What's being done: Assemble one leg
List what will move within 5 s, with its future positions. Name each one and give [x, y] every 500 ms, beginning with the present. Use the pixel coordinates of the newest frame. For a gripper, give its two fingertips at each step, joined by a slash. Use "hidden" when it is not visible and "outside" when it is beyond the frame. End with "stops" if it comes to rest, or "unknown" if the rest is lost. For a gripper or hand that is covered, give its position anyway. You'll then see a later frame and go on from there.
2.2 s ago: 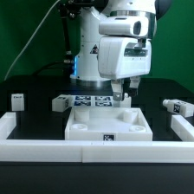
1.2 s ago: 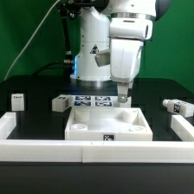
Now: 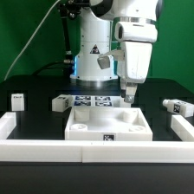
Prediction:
white square tabletop: [108, 125] [108, 125] [108, 125] [108, 125] [108, 125] [114, 125] [130, 127] [144, 129] stops
gripper: [129, 102]/[124, 98] [121, 106]/[119, 100] [115, 116]/[114, 109] [116, 119]/[115, 114] [115, 117]/[115, 116] [115, 117]/[115, 116] [129, 119]/[129, 119] [144, 121]/[143, 121] [145, 123]/[143, 119] [146, 126]/[141, 117] [151, 115]/[145, 106]

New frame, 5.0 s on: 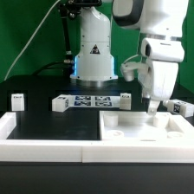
gripper: [151, 115]/[145, 106] [154, 101]/[148, 95] [149, 102]/[160, 98] [166, 98]/[186, 96] [167, 98]/[186, 96] [166, 99]/[185, 97] [168, 96]/[187, 96] [173, 103]/[192, 102] [179, 101]/outside [175, 108]/[192, 108] [180, 109]/[189, 109]

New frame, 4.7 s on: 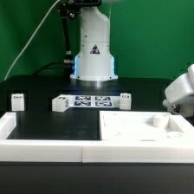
white table leg with tags: [180, 108] [181, 107] [179, 102] [165, 75] [165, 75] [143, 71] [149, 74] [151, 75] [149, 78] [153, 82] [160, 85]
gripper: [175, 109]/[192, 109] [180, 109]/[188, 109] [178, 106]/[187, 106] [164, 76]/[173, 77] [163, 76]/[173, 77] [140, 69]/[151, 69] [144, 71]/[154, 71] [148, 69]/[158, 69] [143, 73]/[156, 73] [145, 76]/[158, 76] [155, 79]/[168, 78]

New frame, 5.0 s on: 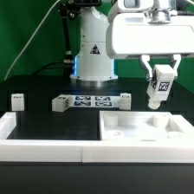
white table leg with tags: [160, 85] [161, 86] [172, 88] [177, 91] [178, 104] [180, 109] [181, 115] [178, 115] [175, 115] stops
gripper: [155, 79]/[168, 78] [151, 82]/[165, 82] [169, 80]/[183, 80] [170, 83]/[184, 83] [171, 96]/[186, 95] [174, 102]/[188, 102] [174, 109]/[188, 108] [175, 110]/[189, 109] [166, 112]/outside [163, 101]/outside [162, 99]/[192, 97]

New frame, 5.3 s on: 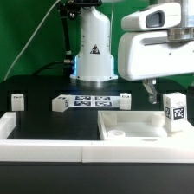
white table leg with tags: [175, 115] [174, 115] [175, 115] [178, 114] [179, 115] [179, 116] [179, 116] [179, 116] [179, 116] [179, 116] [178, 116]
gripper: [159, 101]/[190, 97] [159, 105]/[191, 100] [168, 103]/[183, 101] [174, 104]/[191, 103] [169, 102]/[186, 104] [171, 101]/[185, 104] [166, 99]/outside [165, 101]/outside [170, 104]/outside [170, 106]/[190, 104] [175, 105]/[187, 104]

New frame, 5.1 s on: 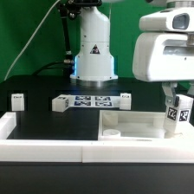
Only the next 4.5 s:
gripper: [174, 105]/[186, 104] [172, 105]/[189, 106] [173, 105]/[188, 108] [175, 105]/[186, 108] [169, 104]/[192, 110] [165, 104]/outside [165, 105]/outside [170, 106]/[192, 105] [173, 105]/[190, 107] [174, 105]/[187, 108]

